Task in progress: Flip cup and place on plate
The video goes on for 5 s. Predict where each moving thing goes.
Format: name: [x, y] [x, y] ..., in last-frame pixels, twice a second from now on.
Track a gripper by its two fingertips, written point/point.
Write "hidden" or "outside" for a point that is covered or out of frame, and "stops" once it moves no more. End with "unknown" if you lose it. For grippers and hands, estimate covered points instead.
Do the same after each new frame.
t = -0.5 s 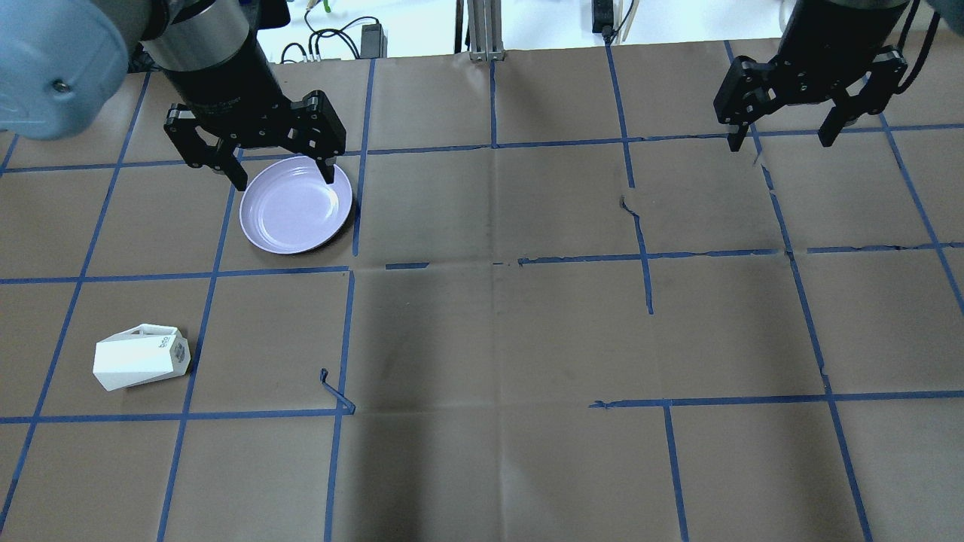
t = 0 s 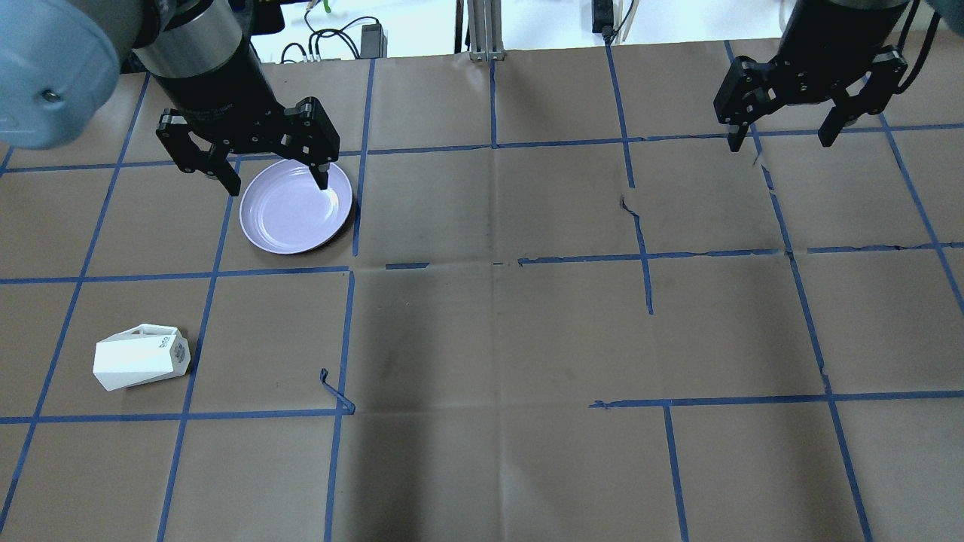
white faceted cup: [142, 357] [142, 357] [142, 357] [142, 357] [142, 357] [142, 357] [142, 357] [142, 357] [142, 357] [133, 352] [83, 332]
robot's left gripper: [243, 191]/[323, 185] [174, 204]/[254, 199] [16, 246]/[90, 244] outside outside [28, 340]/[30, 337] [94, 357]/[78, 352] [115, 364]/[85, 353] [117, 358]/[89, 348] [104, 351]/[102, 350] [56, 330]/[55, 329]

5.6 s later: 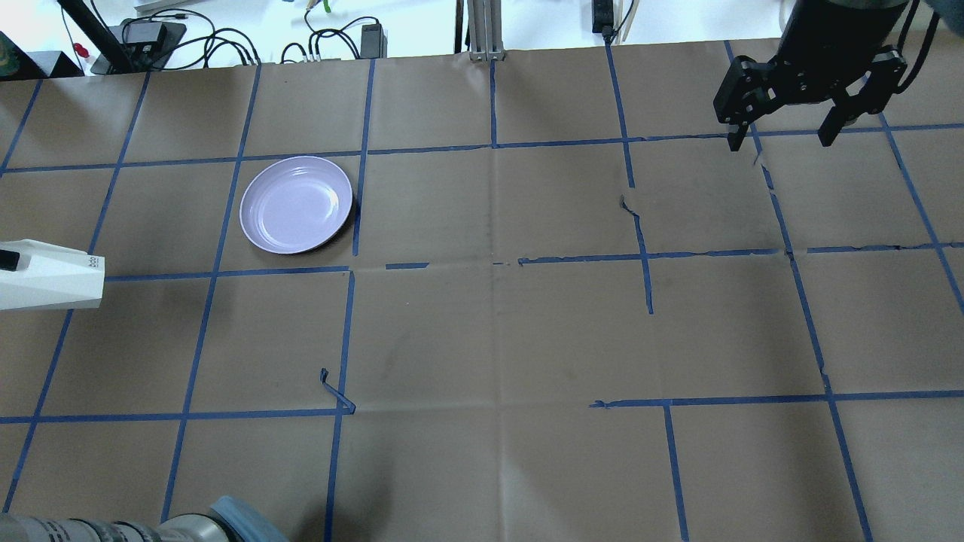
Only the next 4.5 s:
white faceted cup: [42, 277] [51, 230] [123, 173] [200, 148] [260, 140] [288, 193] [292, 201] stops
robot's left gripper: [19, 265]/[20, 264] [43, 217]/[45, 217] [127, 166]/[129, 166] [228, 103]/[231, 103] [290, 141]/[292, 141] [307, 185]/[309, 185] [301, 191]/[304, 191] [249, 149]/[300, 158] [219, 134]/[293, 139] [258, 148]/[336, 150]

